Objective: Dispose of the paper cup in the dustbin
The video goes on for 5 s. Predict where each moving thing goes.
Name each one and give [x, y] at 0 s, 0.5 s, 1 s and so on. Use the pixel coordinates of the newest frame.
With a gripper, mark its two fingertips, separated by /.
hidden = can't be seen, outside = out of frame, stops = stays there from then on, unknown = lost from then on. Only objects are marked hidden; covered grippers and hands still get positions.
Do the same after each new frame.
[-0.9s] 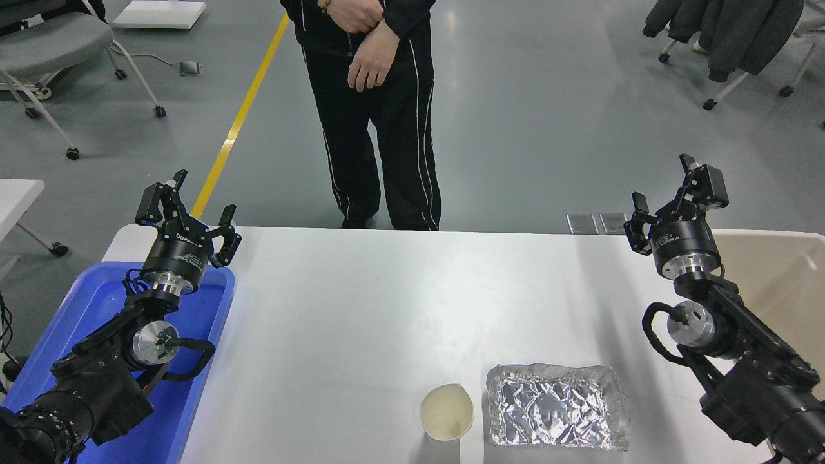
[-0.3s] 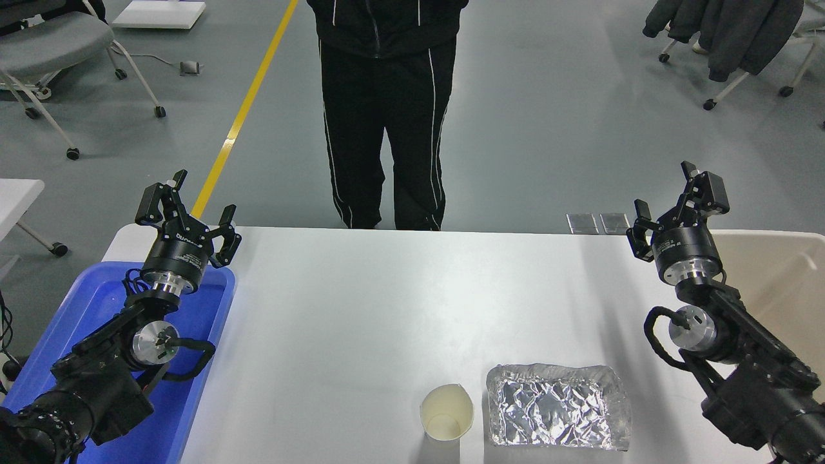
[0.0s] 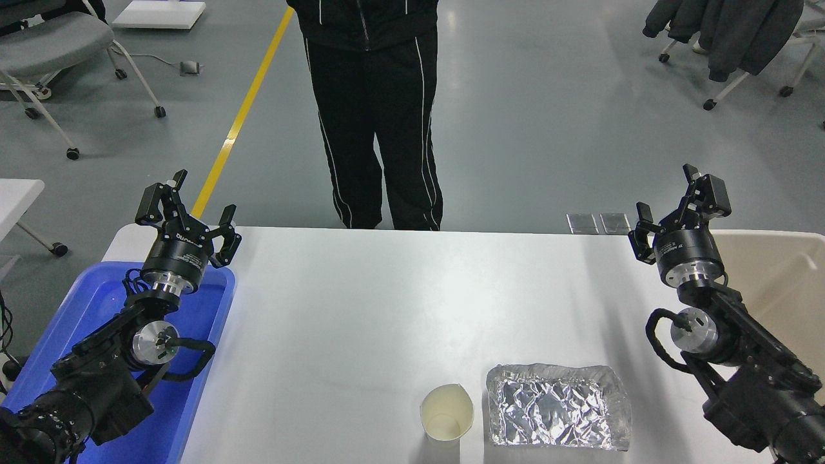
white paper cup: [446, 412] [446, 412] [446, 412] [446, 412] [446, 412] [446, 412] [446, 412] [446, 412] [446, 412] [446, 404] [426, 381]
right gripper: [642, 204]/[688, 166] [653, 207]/[698, 169] [656, 193]/[690, 150] [583, 171]/[593, 144] [475, 222]/[472, 218] [432, 323]/[426, 319] [438, 383]/[430, 378] [443, 402]/[434, 396] [452, 402]/[442, 393] [458, 392]/[448, 385] [441, 368]/[432, 363]

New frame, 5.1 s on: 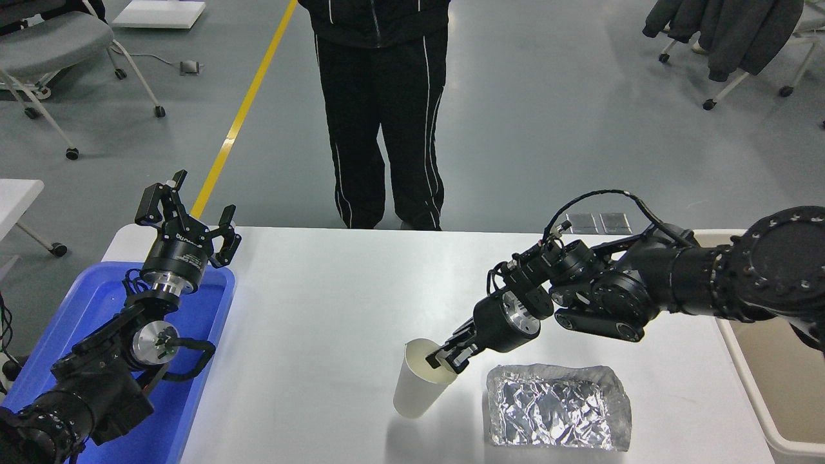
white paper cup: [423, 378] [386, 258] [478, 84] [680, 81] [801, 150] hidden [803, 340] [791, 348] hidden hidden hidden
right gripper: [438, 365]/[429, 360] [406, 253]/[401, 250] [512, 99]/[507, 91] [699, 99]/[695, 92] outside outside [793, 333]/[800, 326] [781, 352]/[800, 323] [781, 288]/[794, 245] [769, 170]/[781, 134] [701, 113]/[745, 50]

